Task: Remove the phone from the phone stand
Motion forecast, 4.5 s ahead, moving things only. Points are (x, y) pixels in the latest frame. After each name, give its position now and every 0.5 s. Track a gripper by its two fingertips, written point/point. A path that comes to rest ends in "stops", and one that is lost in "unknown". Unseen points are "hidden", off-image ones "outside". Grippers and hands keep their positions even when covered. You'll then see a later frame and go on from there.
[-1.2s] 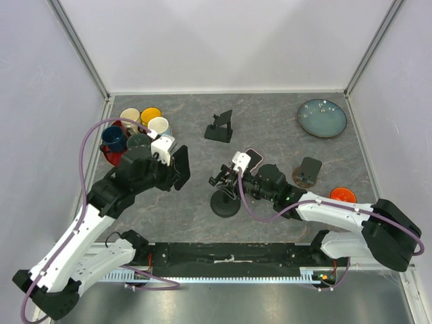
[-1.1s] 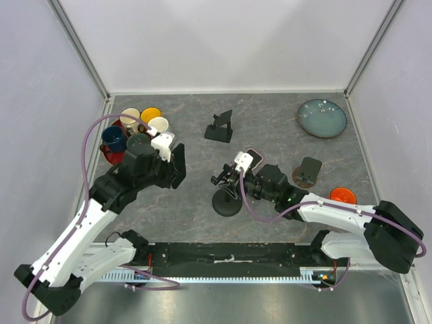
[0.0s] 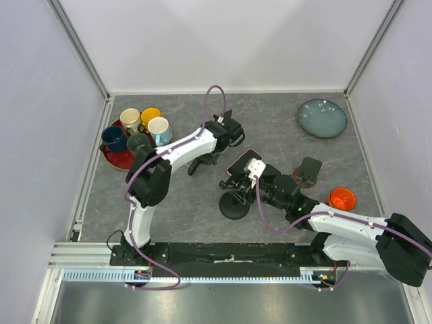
black smartphone: (202, 161) (207, 163) (208, 165) stops
black round-base clamp phone stand: (234, 198) (234, 198) (235, 201) (242, 195) (261, 162) (278, 143) (289, 138) stops
robot's left gripper: (199, 161)/(200, 162) (202, 164)/(209, 169) (204, 160)/(221, 169) (162, 141)/(186, 141) (147, 163)/(171, 163) (129, 160)/(153, 156) (119, 159)/(142, 153) (120, 159)/(143, 153) (119, 160)/(142, 154) (107, 164)/(130, 159)
robot's right gripper: (227, 188)/(231, 182) (227, 189)/(230, 182) (228, 192)/(231, 185) (229, 190)/(233, 184) (250, 141)/(257, 137) (292, 118)/(300, 119) (294, 120)/(301, 121) (290, 117)/(307, 118) (294, 113)/(318, 113) (336, 121)/(366, 125)

